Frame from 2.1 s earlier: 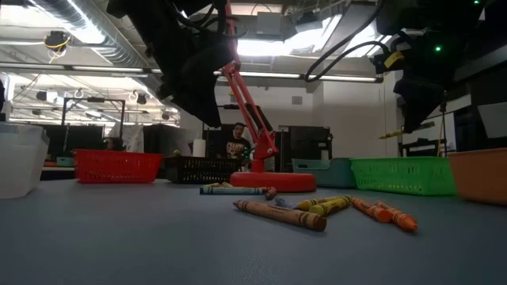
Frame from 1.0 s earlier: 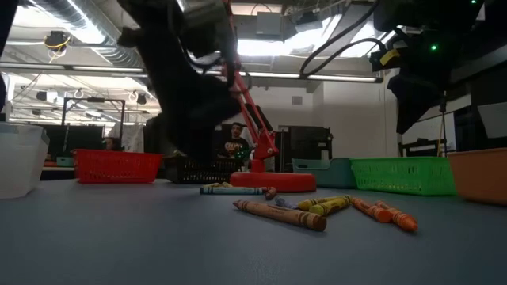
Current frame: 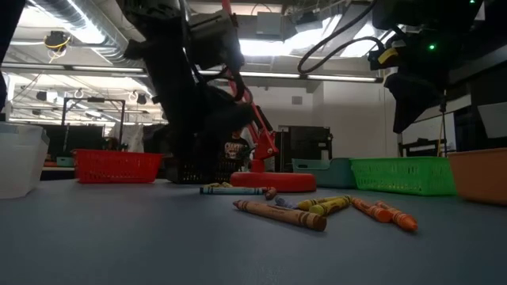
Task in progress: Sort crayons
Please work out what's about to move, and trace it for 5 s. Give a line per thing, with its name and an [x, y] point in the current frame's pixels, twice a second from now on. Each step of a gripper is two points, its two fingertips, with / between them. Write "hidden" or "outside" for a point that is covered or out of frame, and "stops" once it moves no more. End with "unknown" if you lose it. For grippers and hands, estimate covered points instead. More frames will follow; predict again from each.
yellow crayon: [211, 186] [209, 186] [208, 180] [208, 164] [209, 149] [208, 140] hidden hidden hidden hidden hidden
yellow crayon: [227, 186] [231, 186] [236, 186] [240, 186] [245, 187] stops
robot's left gripper: [210, 178]/[216, 178] [208, 192]/[214, 192] [207, 192]/[209, 192] [209, 162]/[210, 162] [212, 138]/[213, 138] [206, 140]/[206, 140] [204, 140]/[208, 141] [209, 143]/[213, 143] [214, 142]/[218, 139] [216, 155]/[219, 153] [209, 186]/[212, 187]
robot's right gripper: [396, 132]/[401, 128] [394, 131]/[399, 128] [390, 131]/[395, 128] [388, 131]/[394, 129] [382, 130]/[388, 128] [382, 130]/[388, 128] [382, 130]/[388, 128] [382, 130]/[388, 128] [382, 130]/[388, 128] [377, 128]/[384, 127] [376, 128]/[383, 127]

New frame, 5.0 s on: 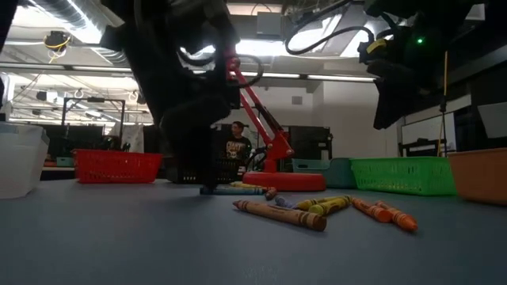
teal crayon: [234, 191] [235, 190] [235, 186] [241, 165] [266, 141] [283, 119] [299, 97] [318, 83] [350, 96] [382, 109] [423, 111]
robot's left gripper: [209, 186]/[212, 187] [206, 198]/[207, 200] [205, 200]/[205, 200] [215, 167]/[216, 167] [249, 144]/[250, 143] [293, 101]/[293, 100] [302, 89]/[302, 88] [304, 86]/[304, 85] [303, 87]/[304, 86] [299, 94]/[303, 88] [294, 100]/[299, 95]
robot's right gripper: [376, 128]/[383, 127] [376, 128]/[383, 127] [378, 129]/[384, 129] [362, 118]/[363, 123] [327, 73]/[323, 84] [327, 74]/[323, 84] [328, 74]/[323, 84] [327, 76]/[324, 82] [327, 77]/[326, 79] [353, 100]/[352, 102] [493, 116]/[490, 119]

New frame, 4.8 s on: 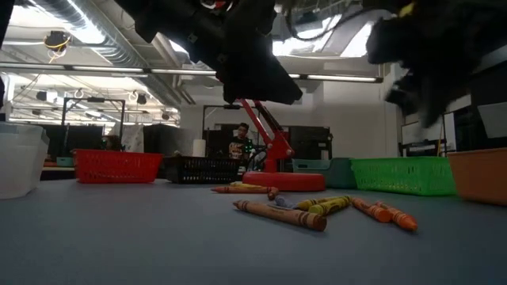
orange crayon: [242, 190] [242, 190] [242, 190] [242, 190] [242, 190] [240, 190] [226, 182] [149, 128] [24, 97] hidden hidden
robot's left gripper: [294, 100]/[299, 95] [294, 100]/[299, 95] [294, 101]/[298, 96] [252, 157]/[254, 157] [240, 191]/[242, 193] [237, 197]/[238, 198] [227, 187]/[227, 187] [154, 121]/[154, 121] [22, 96]/[21, 96] outside outside
robot's right gripper: [427, 122]/[424, 124] outside outside outside outside/[501, 135] [430, 104]/[418, 116] [367, 88]/[358, 97] [347, 75]/[339, 84] [304, 95]/[296, 100] [271, 149]/[266, 149] [270, 174]/[264, 170]

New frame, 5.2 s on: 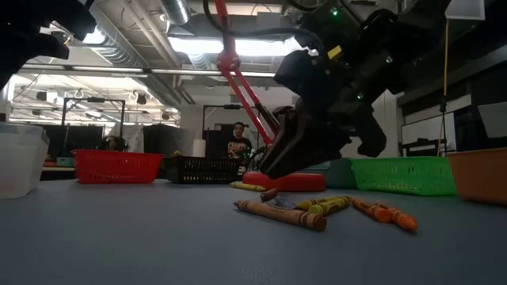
brown crayon: [269, 195] [269, 195] [269, 195] [270, 195] [270, 195] [263, 195] [252, 195] [242, 195] [243, 195] [262, 193] [271, 192]
robot's left gripper: outside outside outside [22, 98]/[9, 93] [98, 81]/[92, 75] [98, 81]/[92, 75] [99, 80]/[93, 74] [105, 78]/[100, 71] [133, 75]/[129, 69] [169, 120]/[165, 118] [166, 119]/[162, 117]
robot's right gripper: [270, 174]/[264, 170] [281, 182]/[271, 178] [277, 195]/[267, 190] [282, 199]/[271, 193] [272, 187]/[262, 183] [265, 170]/[252, 164] [273, 197]/[260, 190] [286, 204]/[283, 203] [279, 193]/[276, 192] [273, 154]/[272, 154] [269, 187]/[269, 188]

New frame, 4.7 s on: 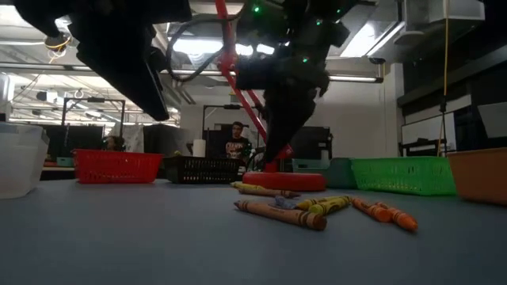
brown crayon: [269, 192] [272, 192] [282, 192] [293, 191] [302, 191] [308, 194] [314, 197] [315, 198] [315, 198] [326, 186] [330, 145]
robot's left gripper: [167, 120]/[162, 118] [167, 119]/[162, 117] [168, 118]/[164, 115] [169, 117]/[165, 115] [173, 115]/[169, 112] [176, 112]/[173, 108] [177, 111]/[174, 107] [179, 110]/[175, 106] stops
robot's right gripper: [271, 159]/[270, 161] [268, 192]/[269, 191] [268, 192]/[269, 190] [269, 191]/[269, 191] [306, 177]/[306, 177] [316, 139]/[316, 140] [305, 157]/[298, 158] [312, 197]/[305, 195] [312, 206]/[310, 205] [322, 196]/[321, 196] [324, 143]/[324, 143]

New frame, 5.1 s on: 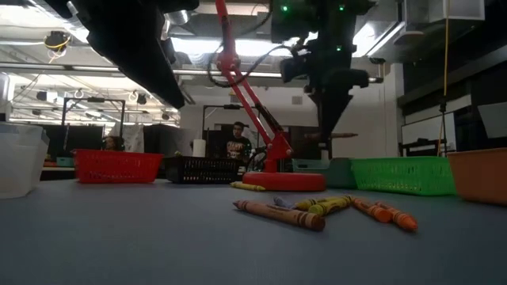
light brown crayon: [280, 215] [280, 215] [280, 215] [280, 215] [282, 213] [285, 211] [299, 187] [337, 131] [352, 100] [358, 81] [360, 73]
blue crayon: [286, 205] [286, 205] [286, 205] [286, 205] [283, 205] [276, 204] [270, 204] stops
robot's left gripper: [182, 107]/[179, 103] [191, 100]/[187, 95] [248, 59]/[243, 53] [267, 150]/[257, 145] [257, 214]/[246, 215] [253, 220]/[252, 221] [256, 205]/[256, 205] [312, 138]/[311, 137] [338, 104]/[339, 103] [350, 78]/[351, 77] [354, 69]/[354, 69]
robot's right gripper: [325, 138]/[325, 138] [325, 142]/[326, 142] [321, 143]/[323, 142] [317, 142]/[319, 141] [311, 141]/[314, 140] [317, 133]/[319, 132] [343, 77]/[343, 81] [365, 50]/[359, 57] [383, 36]/[373, 46] [370, 45]/[364, 54] [374, 57]/[369, 64]

